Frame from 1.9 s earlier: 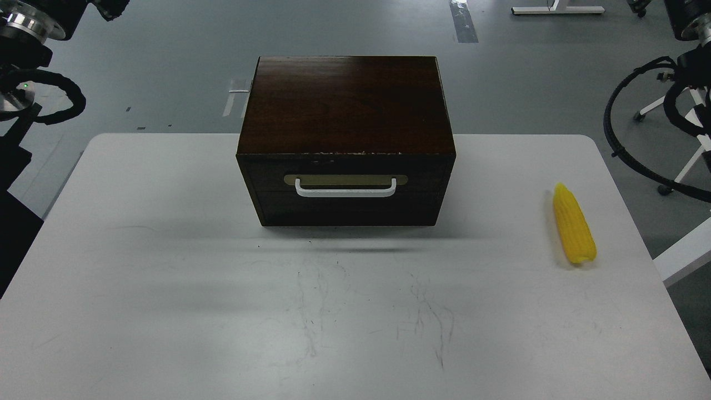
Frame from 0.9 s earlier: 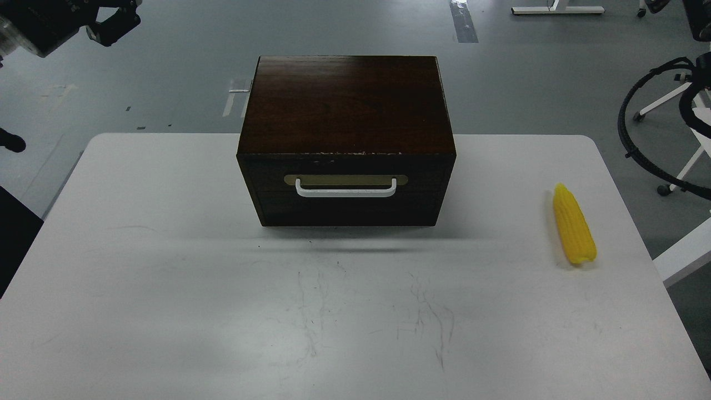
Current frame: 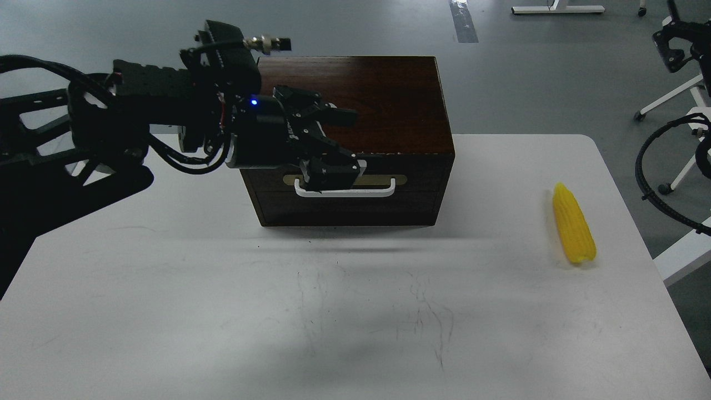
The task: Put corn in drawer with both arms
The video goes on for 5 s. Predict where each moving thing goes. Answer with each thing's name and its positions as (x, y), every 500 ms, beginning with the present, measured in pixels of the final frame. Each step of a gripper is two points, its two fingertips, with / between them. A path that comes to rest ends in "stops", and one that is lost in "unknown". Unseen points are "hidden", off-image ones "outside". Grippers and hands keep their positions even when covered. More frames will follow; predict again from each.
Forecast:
dark wooden drawer with white handle: (345, 174) (345, 174) (345, 174) (345, 174) (345, 174) (345, 174) (345, 178) (345, 182) (345, 188) (345, 195) (345, 200)
robot's left gripper: (383, 165)/(362, 124) (375, 231)/(371, 184) (363, 222)/(357, 177) (353, 219)/(347, 176) (341, 227)/(336, 185) (347, 233)/(342, 190) (342, 242)/(339, 199) (343, 253)/(341, 210) (344, 267)/(344, 222) (341, 282)/(342, 235) (343, 295)/(346, 246)
robot's right gripper: outside/(677, 3) outside/(692, 15) outside/(700, 13) outside/(705, 7) outside/(705, 6) outside/(707, 7) outside outside outside stops

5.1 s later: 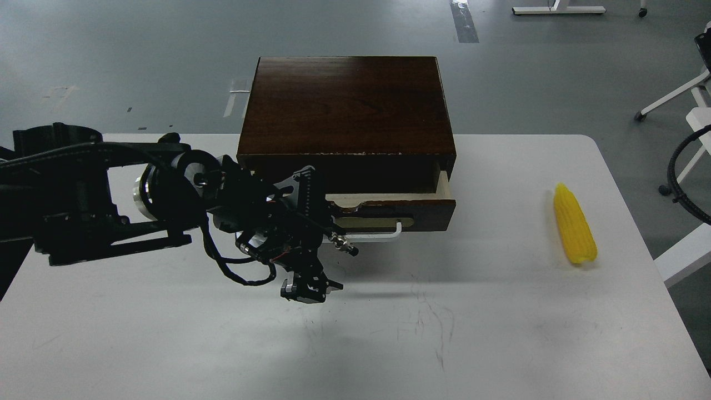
yellow corn cob: (573, 224) (573, 224) (573, 224) (573, 224) (573, 224) (573, 224) (573, 224) (572, 226) (571, 212) (533, 106) (440, 107)
robot's left gripper: (343, 297)/(346, 247) (347, 299)/(349, 244) (351, 280)/(351, 225) (376, 69)/(348, 66) outside outside outside outside outside outside outside
robot's right gripper: outside outside outside outside outside/(670, 44) (627, 153)/(666, 173) (571, 187)/(605, 196) (555, 206)/(578, 209) (564, 200)/(564, 200) (525, 89)/(525, 89) (404, 94)/(404, 93)

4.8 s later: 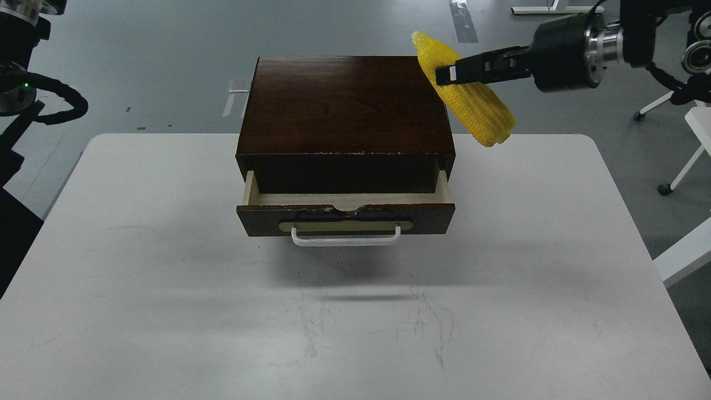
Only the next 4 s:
yellow corn cob: (465, 91) (383, 142) (388, 151) (393, 160) (401, 166) stops
robot's right gripper: (443, 77)/(444, 77) (369, 139)/(369, 138) (382, 174)/(382, 172) (378, 200)/(383, 164) (362, 186)/(373, 132) outside outside outside unknown

